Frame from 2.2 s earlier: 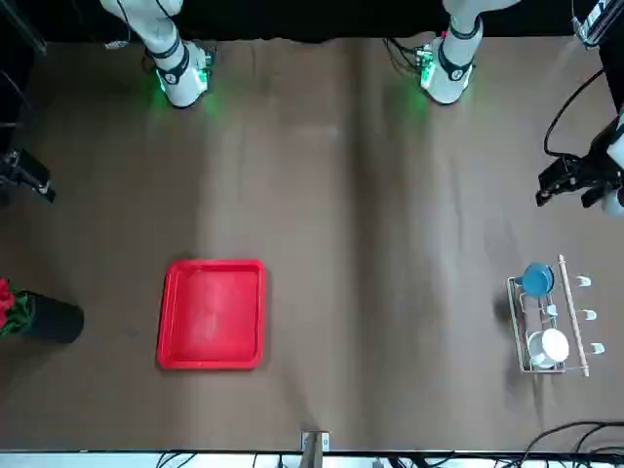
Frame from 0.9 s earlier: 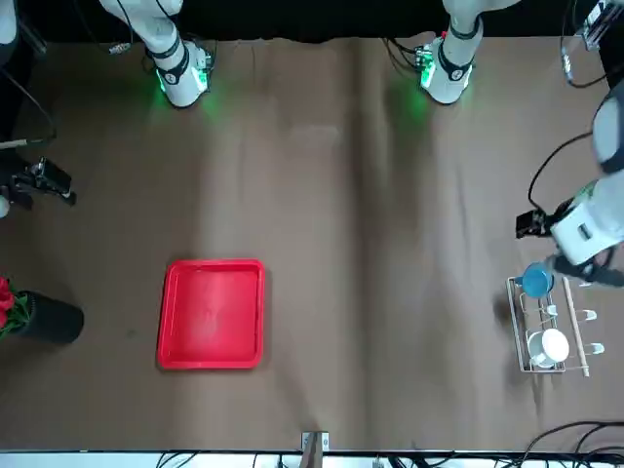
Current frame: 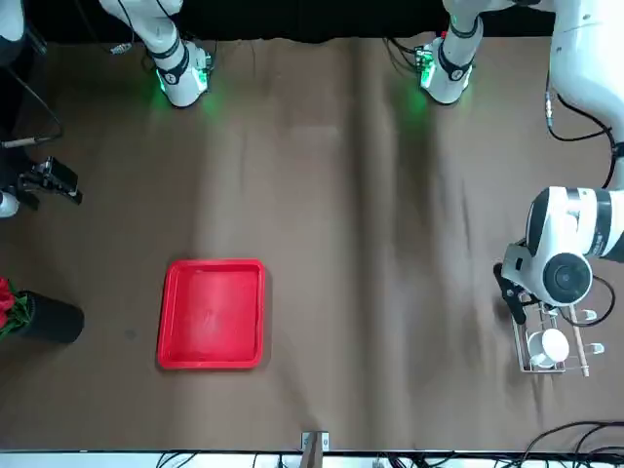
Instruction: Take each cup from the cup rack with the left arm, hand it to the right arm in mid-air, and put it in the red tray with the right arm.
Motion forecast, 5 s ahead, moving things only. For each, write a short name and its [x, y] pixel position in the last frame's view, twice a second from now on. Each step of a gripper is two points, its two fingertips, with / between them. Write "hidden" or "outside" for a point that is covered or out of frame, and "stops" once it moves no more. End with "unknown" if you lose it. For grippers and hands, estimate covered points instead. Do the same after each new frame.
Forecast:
blue cup: hidden hidden hidden hidden hidden hidden hidden hidden [518, 258] [451, 242] [384, 226]
left gripper: [80, 201]/[37, 207] [85, 201]/[42, 208] [86, 201]/[43, 208] [86, 201]/[43, 208] [86, 201]/[43, 208] [85, 200]/[41, 207] [82, 200]/[38, 205] [79, 200]/[36, 205] [77, 198]/[34, 203] [74, 193]/[30, 198] [71, 189]/[26, 193]
right gripper: [522, 271]/[555, 285] [520, 271]/[553, 286] [519, 272]/[552, 287] [519, 272]/[552, 287] [520, 273]/[551, 286] [521, 273]/[550, 286] [524, 269]/[552, 282] [528, 260]/[556, 274] [505, 249]/[531, 264] [442, 232]/[462, 250] [380, 216]/[394, 236]

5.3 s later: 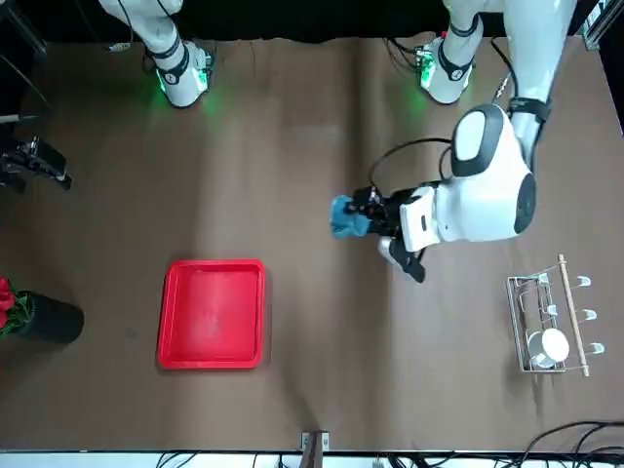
blue cup: [348, 217] [295, 210] [264, 210] [258, 214] [255, 219] [255, 224] stops
left gripper: [69, 186]/[24, 190] [74, 186]/[30, 190] [95, 183]/[53, 193] [118, 184]/[84, 198] [146, 186]/[120, 203] [175, 189]/[159, 208] [205, 195]/[200, 214] [201, 201]/[208, 221] [199, 196]/[215, 214] [223, 204]/[236, 219] [238, 204]/[249, 220]
right gripper: [346, 207]/[357, 228] [295, 198]/[309, 220] [264, 192]/[280, 217] [258, 196]/[275, 220] [256, 201]/[273, 223] [256, 207]/[274, 228] stops

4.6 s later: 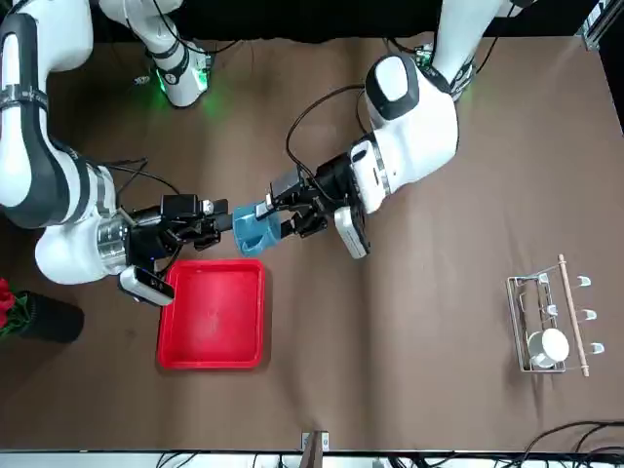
blue cup: [255, 229] [255, 229] [255, 229] [251, 236] [247, 245] [235, 253] [225, 263] [210, 276] [198, 292] [185, 309] [180, 320]
left gripper: [228, 206]/[241, 220] [241, 203]/[251, 219] [247, 208]/[251, 219] [245, 218]/[247, 227] [242, 229]/[242, 237] [233, 236]/[232, 246] [225, 248]/[223, 256] [211, 259]/[208, 269] [201, 275]/[197, 284] [187, 294]/[184, 301] [182, 306]/[178, 312]
right gripper: [256, 211]/[274, 232] [256, 212]/[274, 232] [257, 212]/[274, 233] [279, 234]/[298, 253] [304, 259]/[326, 275] [354, 286]/[376, 294] [406, 276]/[429, 285] [471, 278]/[501, 289] [505, 293]/[535, 305] [525, 311]/[554, 324] [530, 324]/[561, 338]

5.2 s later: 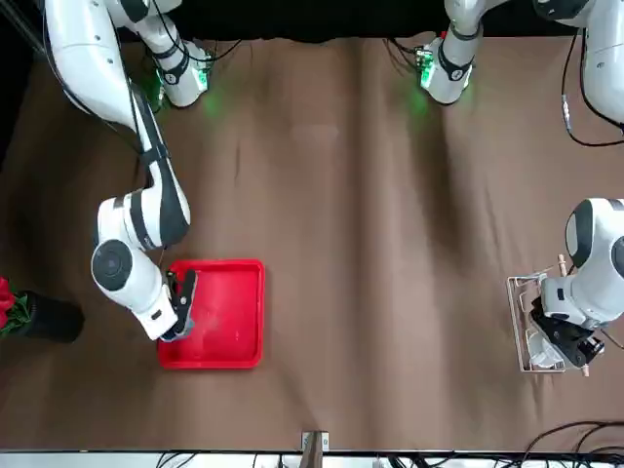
white cup: [548, 348] [548, 348] [548, 348] [548, 348] [548, 348] [550, 350] [552, 352] [560, 351] [565, 331] [525, 284] [455, 249]
left gripper: [180, 311]/[176, 317] [179, 310]/[175, 316] [180, 304]/[176, 310] [182, 302]/[177, 311] [181, 297]/[174, 312] [158, 286]/[144, 296] [134, 275]/[114, 280] [108, 260]/[83, 260] [83, 242]/[51, 239] [75, 236]/[31, 236] [94, 224]/[52, 229]
right gripper: [531, 330]/[564, 344] [531, 335]/[564, 349] [530, 338]/[564, 354] [531, 339]/[563, 355] [532, 340]/[563, 355] [534, 342]/[564, 357] [536, 344]/[566, 359] [544, 342]/[574, 357] [550, 320]/[581, 336] [513, 268]/[542, 288] [448, 232]/[470, 258]

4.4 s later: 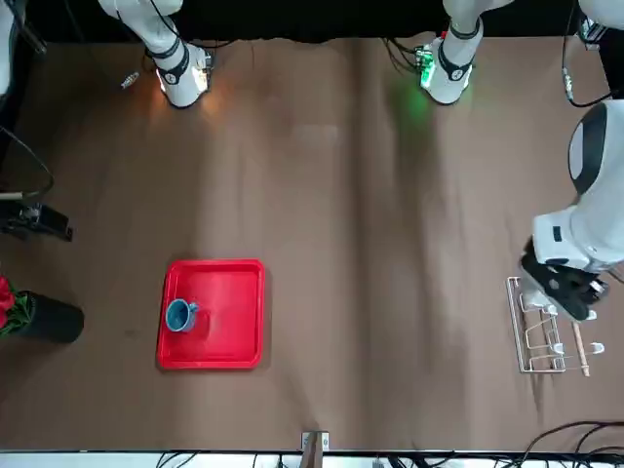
white cup: [539, 291] [469, 256] [399, 221] [344, 206] [306, 215] [300, 222] [294, 227] [294, 227] [294, 226] [291, 229] [287, 235]
left gripper: [71, 238]/[27, 238] [90, 227]/[48, 230] [109, 215]/[68, 222] [161, 225]/[131, 235] [205, 218]/[192, 234] [226, 216]/[224, 232] [246, 215]/[253, 231] [259, 216]/[263, 228] [272, 217]/[273, 226] [278, 220]/[278, 227] [276, 226]/[275, 232]
right gripper: [526, 275]/[556, 294] [461, 239]/[485, 264] [397, 203]/[413, 234] [344, 185]/[359, 220] [306, 194]/[321, 226] [299, 200]/[316, 230] [293, 205]/[311, 234] [293, 204]/[311, 234] [292, 204]/[310, 233] [301, 211]/[321, 239] [320, 227]/[343, 253]

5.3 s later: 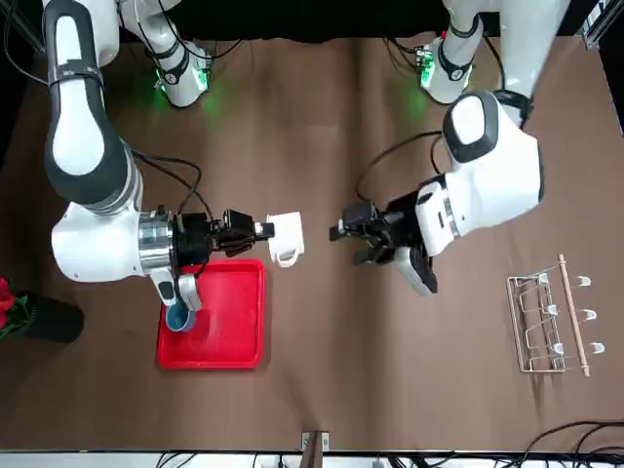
white cup: [285, 238] [256, 264] [228, 290] [224, 301] [219, 312] [216, 319] hidden hidden hidden hidden [222, 311]
left gripper: [275, 229]/[274, 235] [249, 254]/[247, 260] [223, 278]/[219, 286] [221, 288]/[217, 296] [219, 298]/[215, 305] [218, 304]/[214, 311] [220, 301]/[217, 308] [222, 299]/[219, 306] [224, 296]/[218, 307] [207, 288]/[198, 303] [179, 279]/[169, 296]
right gripper: [331, 235]/[355, 260] [411, 252]/[445, 268] [491, 268]/[534, 276] [501, 246]/[546, 251] [511, 224]/[557, 226] [516, 209]/[562, 210] [510, 209]/[556, 211] stops

